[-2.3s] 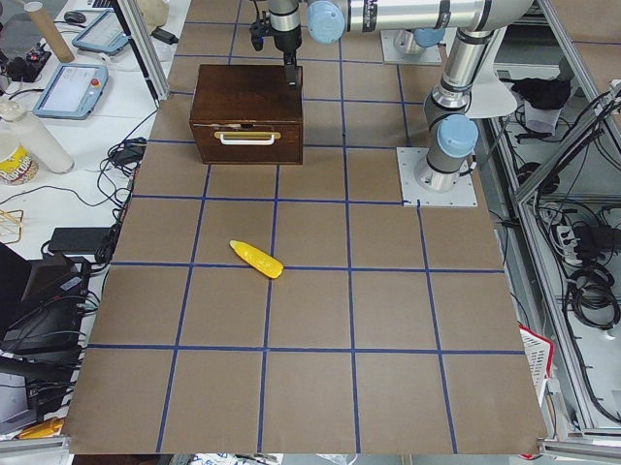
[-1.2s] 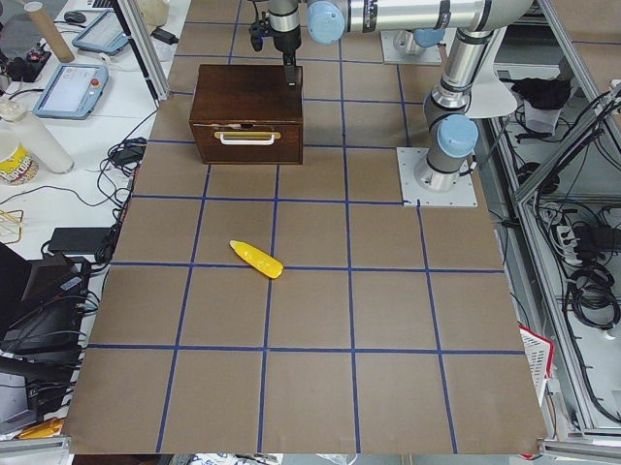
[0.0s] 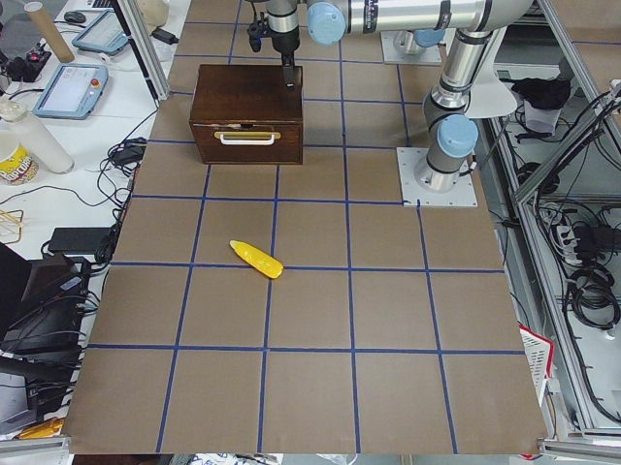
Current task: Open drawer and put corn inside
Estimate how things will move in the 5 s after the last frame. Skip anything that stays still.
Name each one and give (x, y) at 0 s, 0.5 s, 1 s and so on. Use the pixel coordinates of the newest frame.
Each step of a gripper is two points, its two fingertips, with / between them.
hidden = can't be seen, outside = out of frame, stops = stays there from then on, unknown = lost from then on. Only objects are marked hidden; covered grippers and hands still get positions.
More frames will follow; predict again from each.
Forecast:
robot's left gripper: (291, 91)/(290, 71) (282, 100)/(279, 78) (266, 127)/(265, 103) (249, 155)/(251, 129) (240, 165)/(243, 139) (237, 164)/(241, 137) (238, 164)/(242, 138) (239, 166)/(244, 140) (240, 169)/(245, 143) (238, 171)/(244, 145) (238, 174)/(245, 148)

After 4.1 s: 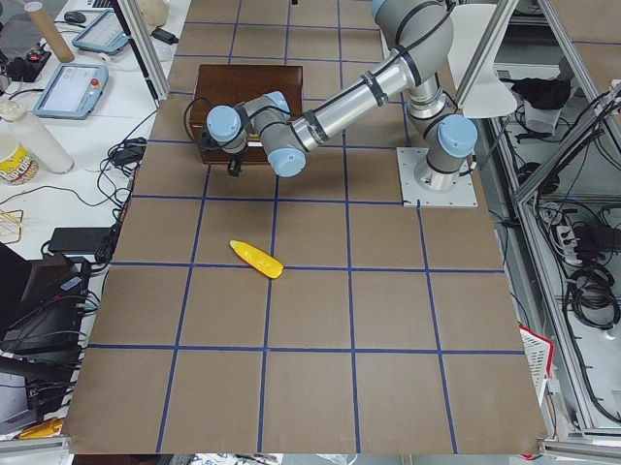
wooden drawer with white handle: (248, 136) (248, 137) (248, 138) (248, 140) (248, 142) (248, 145) (248, 148) (247, 152) (247, 157) stops
robot's left gripper: (239, 169)/(244, 144) (238, 171)/(244, 146) (238, 175)/(245, 149) (238, 177)/(244, 151) (237, 180)/(244, 154) (236, 181)/(242, 155) (236, 189)/(243, 163) (235, 192)/(244, 167) (235, 196)/(244, 170) (236, 204)/(245, 178) (233, 204)/(244, 178)

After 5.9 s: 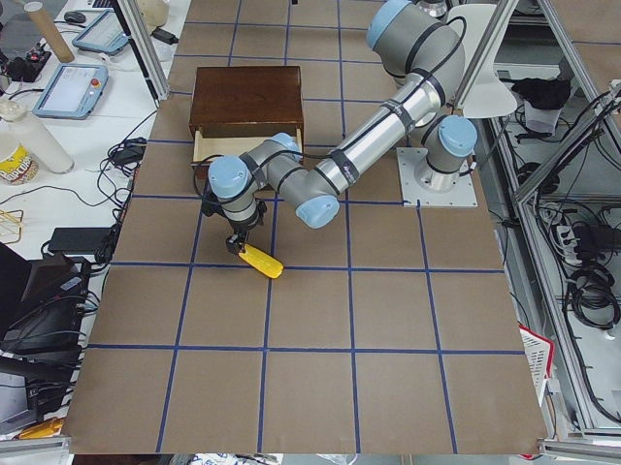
yellow corn cob: (257, 259) (257, 259) (257, 259) (255, 258) (252, 257) (241, 236) (226, 201) (224, 166) (225, 140) (231, 140) (234, 142)
robot's left gripper: (243, 250)/(260, 225) (256, 260)/(273, 237) (260, 270)/(277, 248) (259, 274)/(276, 253) (262, 270)/(270, 261) (246, 256)/(255, 246) (238, 210)/(244, 202) (240, 168)/(241, 160) (241, 138)/(241, 131) (247, 139)/(246, 132) (253, 148)/(254, 141)

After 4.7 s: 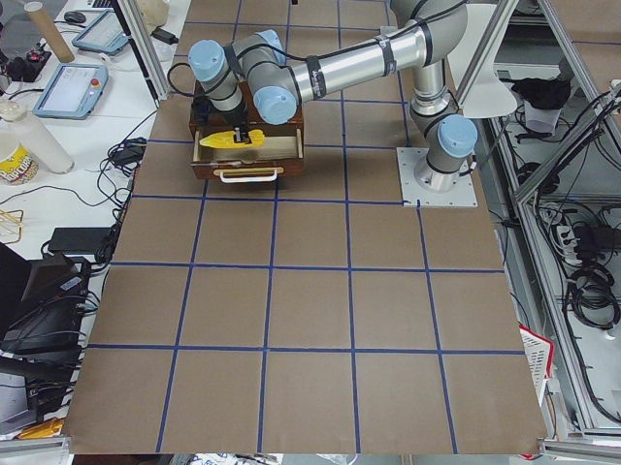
robot's left gripper: (249, 143)/(249, 136) (256, 150)/(256, 144) (251, 155)/(251, 147) (247, 157)/(247, 132) (245, 148)/(246, 122) (248, 121)/(248, 98) (256, 91)/(258, 69) (271, 86)/(273, 66) (281, 89)/(281, 70) stops

